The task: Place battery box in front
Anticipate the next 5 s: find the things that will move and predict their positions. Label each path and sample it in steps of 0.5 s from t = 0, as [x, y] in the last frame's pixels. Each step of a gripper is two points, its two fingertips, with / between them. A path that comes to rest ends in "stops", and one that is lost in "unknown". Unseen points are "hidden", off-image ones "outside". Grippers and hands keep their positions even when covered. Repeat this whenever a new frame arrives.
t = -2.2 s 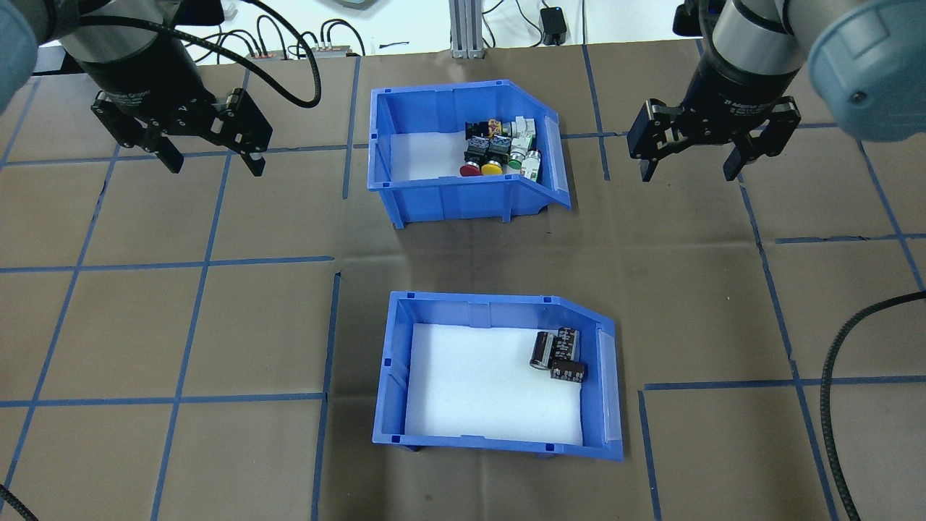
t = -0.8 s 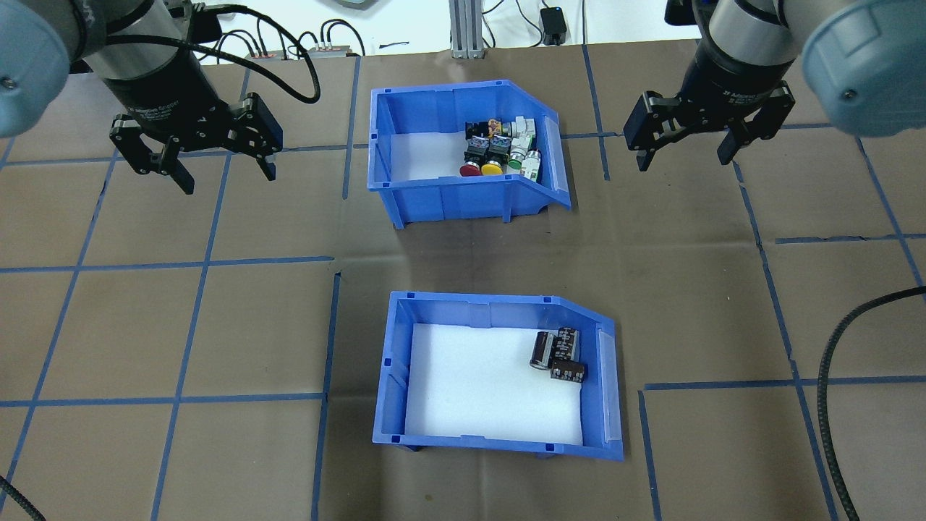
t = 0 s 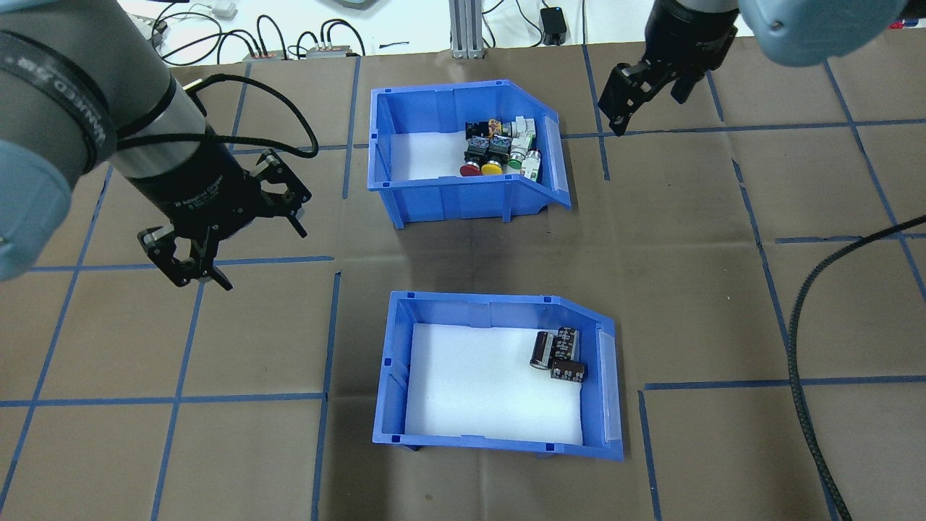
blue bin with push buttons: [466, 152] [466, 152] [466, 152] [466, 152] [466, 152] [465, 150] [463, 148] [468, 126] [534, 88] [658, 71] [763, 113]
blue bin with black batteries: [498, 373] [498, 373] [498, 373] [498, 373] [498, 373] [498, 373] [498, 373] [498, 373] [479, 338] [396, 285] [378, 215]
robot's left gripper: [228, 279]/[297, 233] [286, 386]/[339, 316] [370, 480]/[399, 399] [430, 512]/[443, 431] [451, 496]/[462, 420] [454, 502]/[466, 432] [460, 490]/[469, 434] [478, 446]/[478, 446] [454, 403]/[454, 403] [367, 343]/[367, 343] [332, 266]/[332, 266]
robot's right gripper: [617, 131]/[675, 101] [540, 123]/[577, 79] [473, 152]/[491, 102] [447, 182]/[453, 132] [448, 202]/[451, 156] [442, 202]/[443, 176] [447, 182]/[447, 179] [452, 163]/[452, 162] [516, 120]/[516, 119] [646, 106]/[646, 105] [767, 148]/[766, 147]

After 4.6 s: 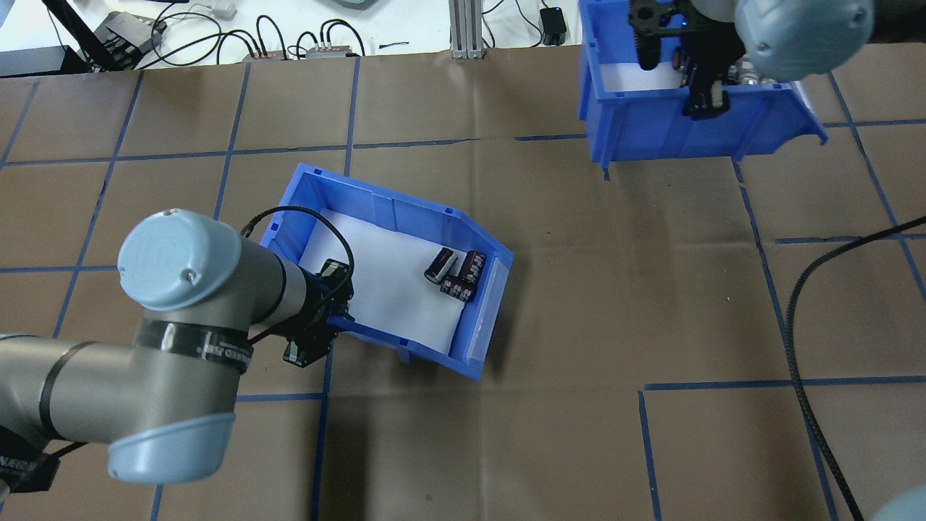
blue bin with push buttons: [694, 77] [770, 124] [765, 158] [763, 189] [767, 201] [766, 210] [747, 237] [705, 269] [649, 296] [601, 313] [557, 318]
blue bin with black batteries: [385, 269] [385, 201] [427, 160] [465, 130] [481, 136] [480, 149] stops
robot's left gripper: [349, 326]/[349, 326] [336, 244]/[336, 244] [390, 194]/[390, 194] [449, 172]/[452, 161] [464, 173]/[466, 157] [462, 181]/[464, 141] [445, 183]/[453, 131] [339, 179]/[383, 131] [230, 177]/[302, 166] [210, 185]/[283, 192] [204, 187]/[279, 194]
robot's right gripper: [686, 113]/[685, 113] [783, 161]/[783, 160] [784, 205]/[783, 204] [783, 241]/[783, 241] [785, 251]/[784, 250] [784, 260]/[783, 259] [771, 292]/[771, 291] [711, 325]/[711, 324] [638, 361]/[638, 359] [594, 380]/[594, 379] [538, 382]/[538, 380]

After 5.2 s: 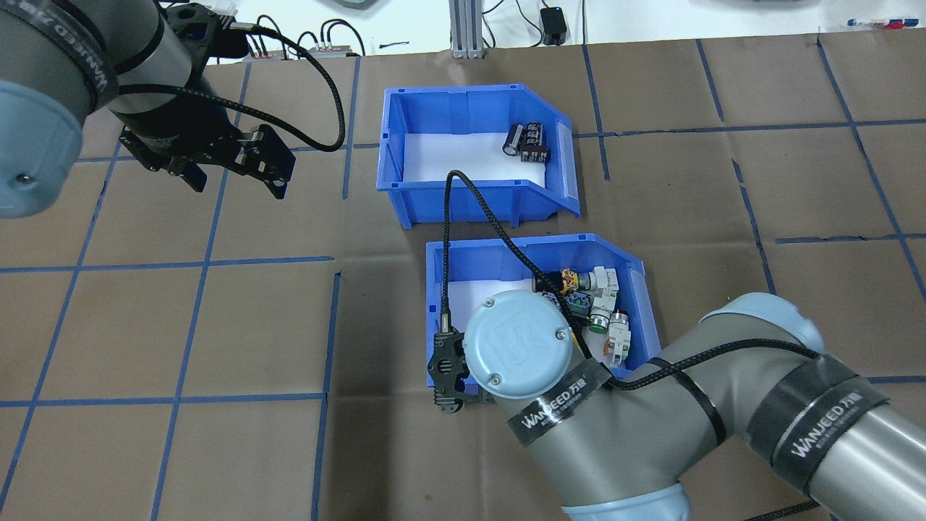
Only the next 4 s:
robot's left gripper: [205, 185]/[279, 192] [201, 187]/[278, 192] [199, 195]/[276, 198] [201, 206]/[278, 208] [201, 206]/[278, 208] [202, 207]/[278, 209] [204, 207]/[280, 210] [203, 206]/[279, 208] [195, 197]/[273, 199]
robot's right gripper: [527, 381]/[527, 380] [519, 412]/[517, 354] [515, 418]/[517, 351] [518, 405]/[521, 335] [552, 330]/[569, 260] [596, 240]/[650, 195] [639, 175]/[712, 162] [644, 176]/[720, 176] [645, 180]/[720, 181]

